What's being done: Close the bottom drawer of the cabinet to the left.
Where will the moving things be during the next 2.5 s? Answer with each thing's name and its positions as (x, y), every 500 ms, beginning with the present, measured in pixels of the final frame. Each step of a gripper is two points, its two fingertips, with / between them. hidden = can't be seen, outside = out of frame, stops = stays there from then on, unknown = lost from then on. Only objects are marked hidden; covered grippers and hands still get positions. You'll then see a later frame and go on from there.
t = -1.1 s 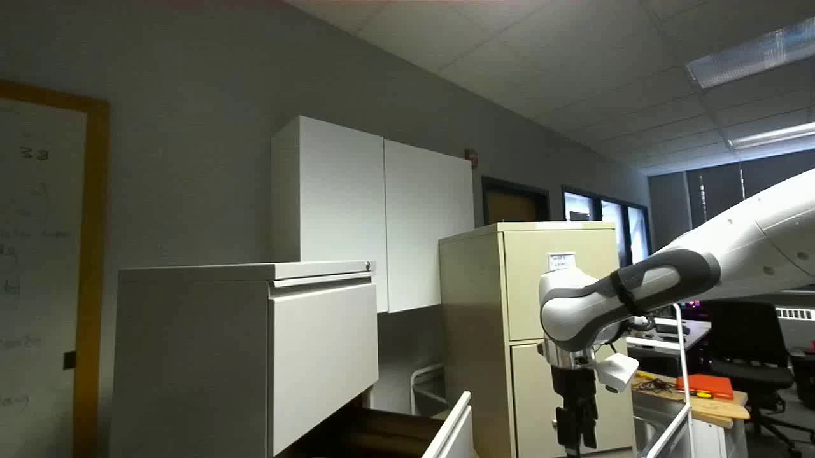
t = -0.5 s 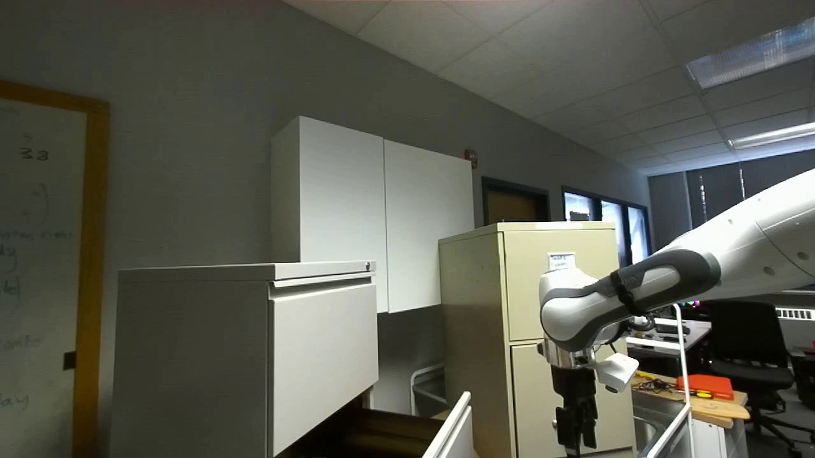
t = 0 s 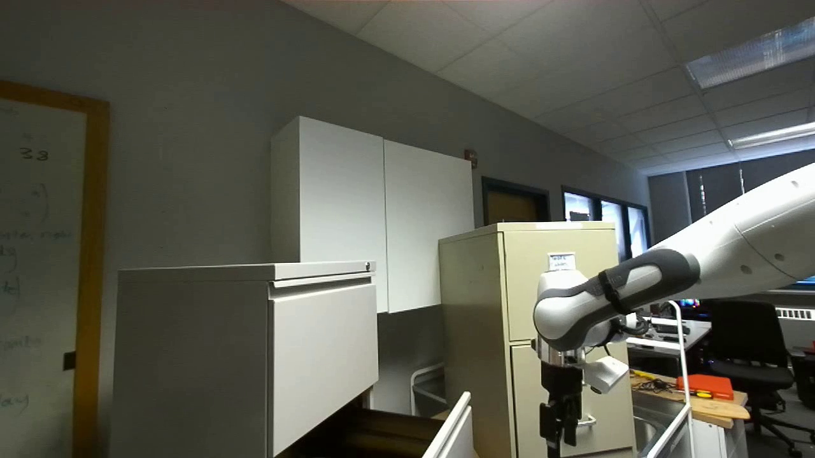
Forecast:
white cabinet drawer: (410, 435) (410, 435) (410, 435) (405, 435) (397, 435) (381, 435)
gripper: (572, 444)/outside (523, 438)/(516, 440) (493, 441)/(492, 441) (466, 414)/(466, 414) (451, 411)/(451, 411) (423, 407)/(423, 407)

